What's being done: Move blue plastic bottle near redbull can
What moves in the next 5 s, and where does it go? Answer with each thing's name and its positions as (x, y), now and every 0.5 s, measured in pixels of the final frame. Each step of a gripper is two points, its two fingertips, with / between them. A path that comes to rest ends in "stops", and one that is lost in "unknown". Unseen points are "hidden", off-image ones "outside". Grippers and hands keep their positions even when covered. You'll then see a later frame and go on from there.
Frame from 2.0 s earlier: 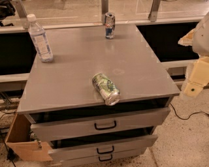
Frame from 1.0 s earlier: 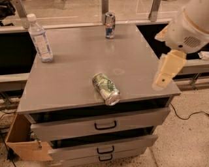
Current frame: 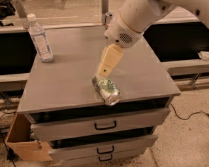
clear plastic bottle with blue label: (41, 40) (41, 40) (41, 40) (41, 40) (41, 40) (41, 40) (41, 40) (45, 37) (49, 33) (57, 31) (65, 28)
robot gripper: (100, 78)/(101, 68) (88, 76)/(89, 66) (73, 72)/(75, 61) (56, 66)/(60, 55) (45, 62)/(50, 50) (37, 59)/(43, 45) (29, 55)/(37, 40) (35, 50)/(40, 39) (41, 45)/(43, 38) (48, 42)/(51, 36) (56, 40)/(58, 34)

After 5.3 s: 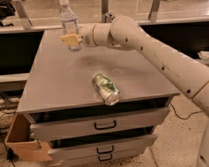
clear plastic bottle with blue label: (70, 27) (93, 18) (115, 8) (132, 9) (138, 13) (138, 18) (135, 22) (129, 23) (124, 23) (123, 23) (122, 23)
robot gripper: (61, 39)/(63, 32) (82, 29)/(84, 23) (102, 19)/(105, 13) (118, 19)/(122, 14) (125, 23)/(128, 17) (126, 27)/(129, 22) (123, 30)/(126, 25) (118, 30)/(121, 25) (114, 31)/(117, 25) (111, 31)/(115, 24) (106, 33)/(110, 22)

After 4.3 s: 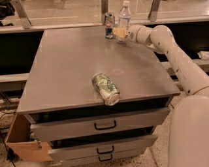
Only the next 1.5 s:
robot gripper: (113, 31)/(117, 25) (108, 33)/(112, 23) (108, 30)/(112, 19) (109, 27)/(113, 16)

